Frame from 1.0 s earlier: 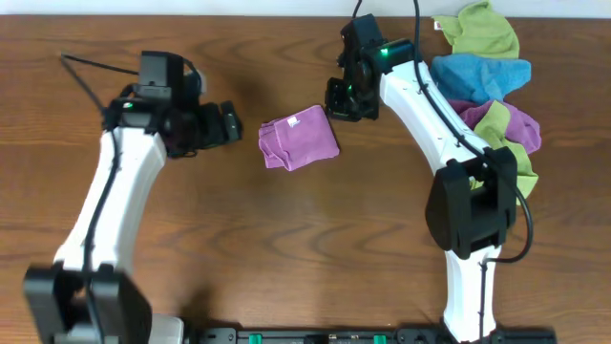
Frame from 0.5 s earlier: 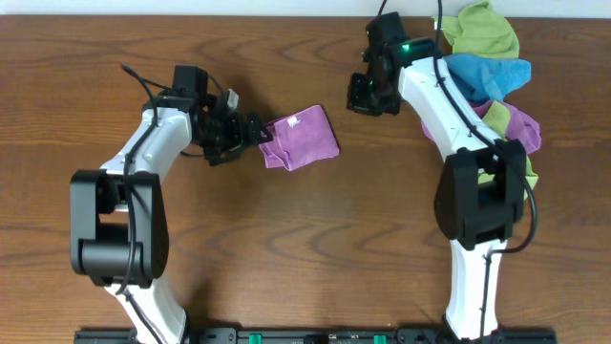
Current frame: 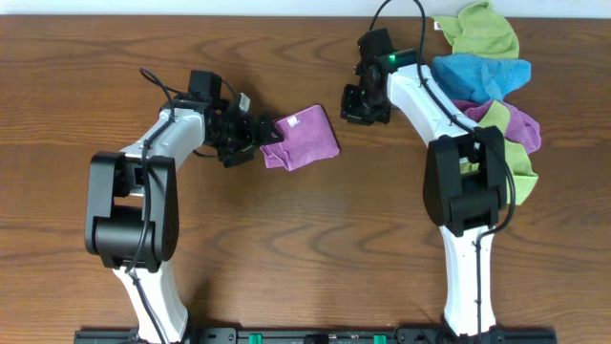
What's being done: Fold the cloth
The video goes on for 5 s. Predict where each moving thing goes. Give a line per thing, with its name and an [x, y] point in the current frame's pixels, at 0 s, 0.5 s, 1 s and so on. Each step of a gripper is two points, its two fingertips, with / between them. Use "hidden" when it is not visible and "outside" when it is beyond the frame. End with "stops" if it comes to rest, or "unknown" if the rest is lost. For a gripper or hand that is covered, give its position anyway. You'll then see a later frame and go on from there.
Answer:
folded purple cloth: [299, 139] [294, 142] [284, 132] [211, 70] [162, 47] [151, 54] [152, 62] stops
robot's left gripper: [255, 152]/[282, 138] [263, 152]/[289, 137] [275, 153]/[276, 152] [199, 60]/[199, 59] [123, 29]/[123, 28] [147, 61]/[147, 60] [125, 97]/[123, 63] [80, 95]/[101, 62] [143, 98]/[194, 91] [178, 180]/[231, 184] [179, 210]/[229, 213]
robot's right gripper: [350, 119]/[350, 119] [322, 130]/[322, 130] [320, 138]/[320, 138] [356, 119]/[356, 119] [354, 105]/[354, 105] [343, 116]/[343, 116] [339, 117]/[339, 117] [343, 115]/[343, 115] [403, 93]/[403, 93] [412, 166]/[412, 166] [376, 208]/[425, 201]

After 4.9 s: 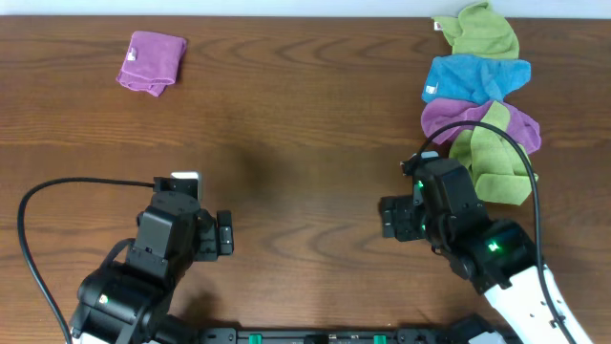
robot's left gripper: [179, 210]/[229, 213] [179, 211]/[228, 213] [130, 237]/[184, 232] [86, 236]/[141, 212] [112, 215]/[159, 196] [127, 216]/[171, 201] [136, 215]/[178, 200] stops
robot's right gripper: [379, 207]/[423, 201] [376, 208]/[425, 201] [376, 208]/[425, 201] [376, 208]/[425, 201] [376, 208]/[424, 201] [376, 208]/[425, 201] [376, 208]/[425, 201] [376, 208]/[425, 201] [429, 180]/[485, 179] [436, 203]/[489, 206] [440, 200]/[494, 204]

